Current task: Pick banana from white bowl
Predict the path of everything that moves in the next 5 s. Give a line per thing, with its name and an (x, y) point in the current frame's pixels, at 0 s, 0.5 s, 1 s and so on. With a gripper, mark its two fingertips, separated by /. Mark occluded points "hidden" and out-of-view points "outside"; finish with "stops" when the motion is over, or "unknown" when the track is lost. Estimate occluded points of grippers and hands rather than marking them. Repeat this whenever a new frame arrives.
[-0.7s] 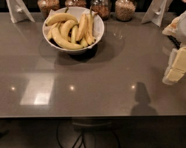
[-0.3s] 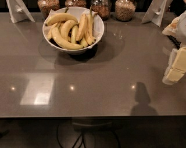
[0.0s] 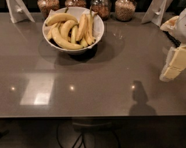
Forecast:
robot gripper: (160, 28)/(163, 79) (148, 14)/(149, 69) (142, 7)/(142, 62) (139, 4)/(139, 58) (136, 0)/(136, 54) (117, 0)/(122, 46) (97, 0)/(108, 38) (96, 0)/(108, 37) (94, 0)/(109, 37) (80, 0)/(105, 32) (73, 1)/(101, 27)

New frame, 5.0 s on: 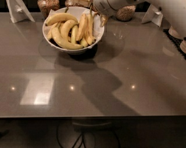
ripe yellow banana: (82, 27) (82, 27) (82, 27) (82, 27) (82, 27) (81, 28) (81, 28) (81, 28) (82, 27) (83, 24) (86, 21)
robot gripper: (73, 1)/(101, 27) (74, 7)/(96, 26) (76, 13)/(92, 25) (74, 14)/(95, 28) (75, 18)/(93, 28) (76, 21)/(90, 28) (77, 22)/(89, 27) (78, 23)/(88, 27) (78, 21)/(88, 26) (79, 18)/(89, 23) (83, 13)/(94, 19)

